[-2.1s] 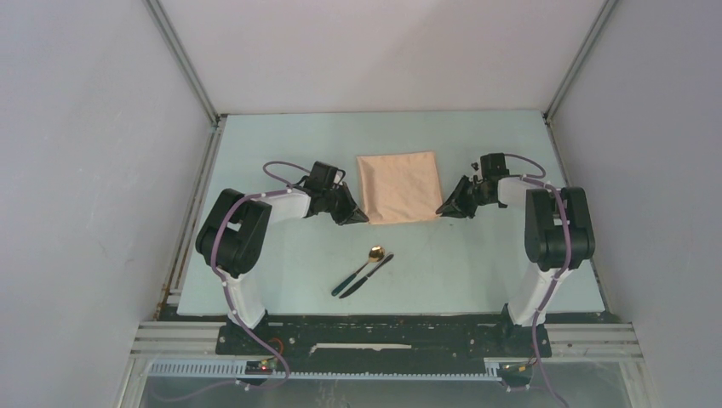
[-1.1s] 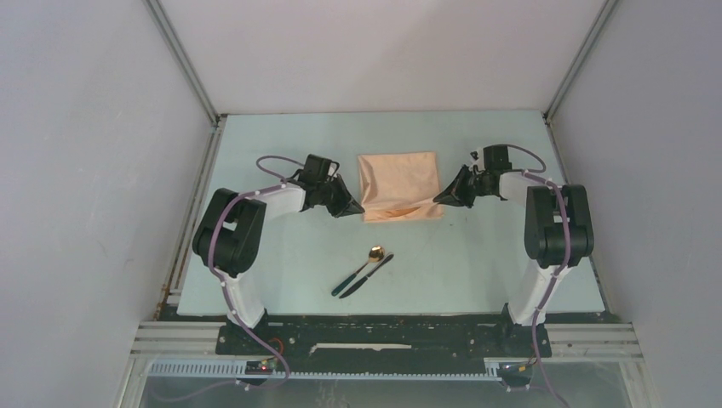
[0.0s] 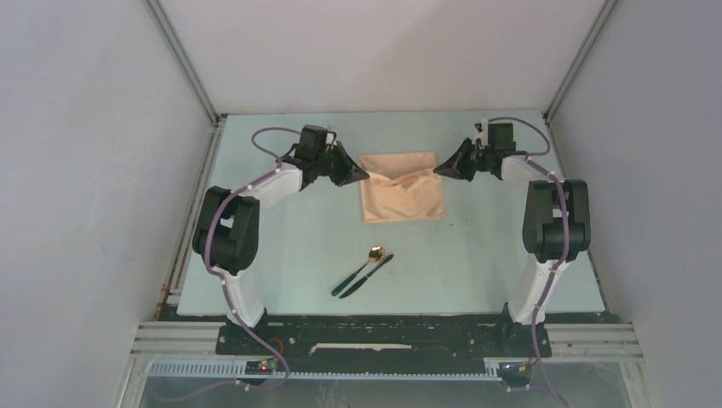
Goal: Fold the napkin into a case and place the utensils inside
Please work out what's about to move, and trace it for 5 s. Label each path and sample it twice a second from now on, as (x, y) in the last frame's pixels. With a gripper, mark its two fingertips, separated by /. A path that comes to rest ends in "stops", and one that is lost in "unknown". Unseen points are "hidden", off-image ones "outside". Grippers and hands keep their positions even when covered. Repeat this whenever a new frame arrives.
peach cloth napkin: (402, 187) (401, 171) (400, 163) (399, 172) (400, 180) (400, 185) stops
robot's left gripper: (368, 175)/(368, 175) (358, 134)/(358, 134) (355, 113)/(355, 113) (355, 122)/(355, 122) (366, 183)/(366, 183) (366, 210)/(366, 210) (371, 215)/(371, 215) (371, 219)/(371, 219) stops
robot's right gripper: (437, 171)/(437, 171) (435, 118)/(435, 118) (432, 102)/(432, 102) (427, 116)/(427, 116) (431, 168)/(431, 168) (435, 196)/(435, 196) (441, 198)/(441, 198) (443, 201)/(443, 201) (444, 204)/(444, 204) stops

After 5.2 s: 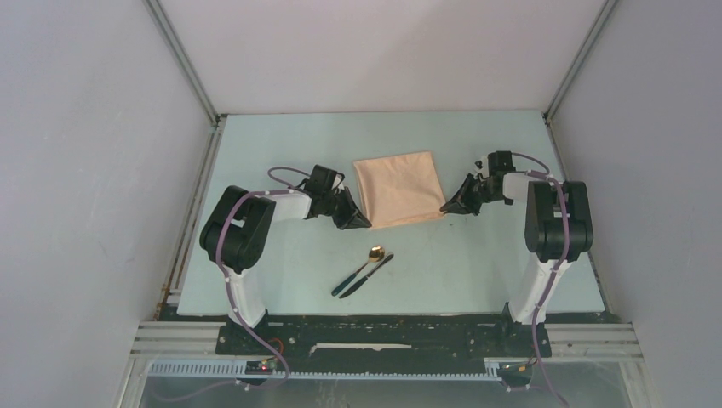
robot's left gripper: (370, 224)/(370, 224) (370, 225)/(370, 225) (358, 226)/(368, 218) (376, 205)/(377, 205) (369, 227)/(369, 227) (367, 227)/(367, 227) (367, 227)/(367, 227) (367, 227)/(367, 227) (367, 227)/(367, 227) (366, 228)/(368, 226) (368, 202)/(374, 195)
robot's right gripper: (443, 210)/(443, 210) (444, 210)/(444, 210) (447, 198)/(456, 204) (415, 202)/(421, 208) (396, 196)/(409, 205) (353, 187)/(361, 196) (346, 183)/(354, 193) (341, 172)/(349, 182) (338, 158)/(346, 169) (347, 135)/(354, 148) (402, 126)/(410, 139)

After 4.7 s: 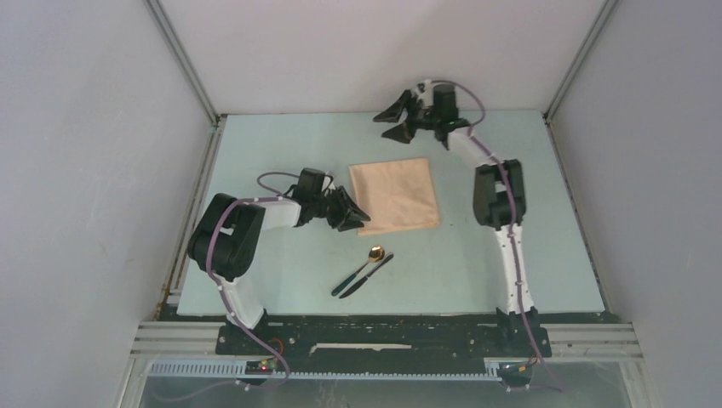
robot's left gripper: (364, 224)/(369, 218) (368, 202)/(375, 195) (351, 219)/(362, 213) (354, 228)/(362, 224) (357, 229)/(362, 226) stops
robot's right gripper: (375, 120)/(382, 135) (407, 165)/(420, 177) (434, 201)/(444, 206) (438, 209)/(442, 212) (436, 212)/(440, 215) (435, 214)/(439, 217) (433, 216)/(437, 219) (430, 215)/(435, 218) stops

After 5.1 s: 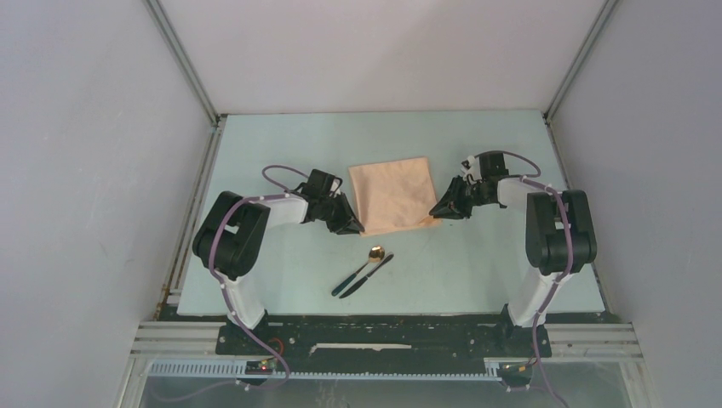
robot's left gripper: (361, 231)/(363, 229) (363, 231)/(365, 230) (361, 235)/(369, 229) (346, 244)/(354, 236) (344, 245)/(353, 238) (344, 246)/(353, 239) (344, 246)/(353, 239) (356, 228)/(361, 224) (371, 219)/(372, 219) (371, 225)/(371, 225) (372, 229)/(375, 226)
robot's right gripper: (431, 212)/(433, 215) (433, 213)/(433, 213) (399, 198)/(399, 198) (362, 182)/(362, 182) (357, 179)/(357, 179) (356, 176)/(356, 176) (352, 169)/(357, 172) (365, 158)/(373, 163) (398, 159)/(404, 169) (396, 157)/(401, 167) (402, 159)/(406, 170)

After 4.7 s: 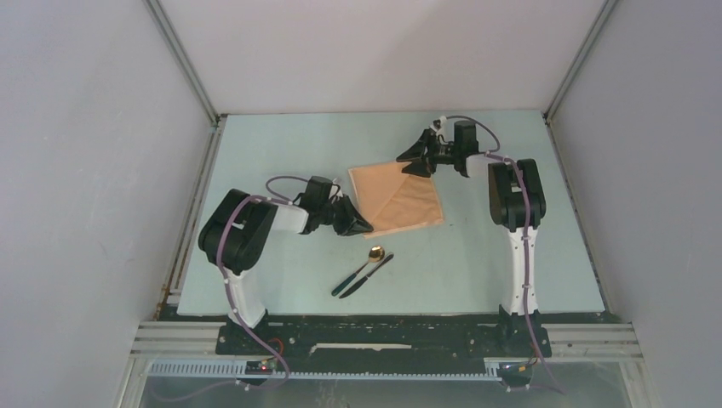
robot's right gripper: (398, 159)/(403, 169) (403, 159)/(407, 170) (403, 160)/(407, 171) (403, 158)/(407, 169) (403, 157)/(407, 168) (402, 156)/(406, 167) (401, 154)/(406, 167) (403, 155)/(409, 168) (400, 145)/(407, 160) (399, 147)/(407, 163) (398, 140)/(407, 155)

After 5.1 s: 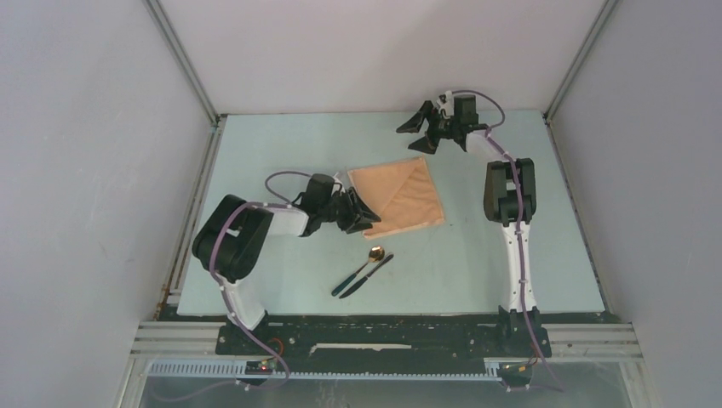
robot's left gripper: (373, 225)/(380, 219) (345, 185)/(353, 179) (329, 208)/(339, 201) (321, 220)/(333, 212) (320, 220)/(332, 211) (320, 222)/(332, 213) (321, 222)/(333, 213) (321, 221)/(333, 213) (322, 220)/(334, 212) (340, 200)/(343, 197) (364, 171)/(364, 171)
robot's right gripper: (397, 132)/(407, 147) (385, 147)/(397, 154) (356, 165)/(366, 167) (350, 165)/(360, 165) (353, 171)/(361, 170) (353, 172)/(361, 171) (356, 173)/(356, 173) (352, 175)/(352, 175) (345, 175)/(350, 175) (367, 172)/(376, 174) (369, 191)/(376, 199)

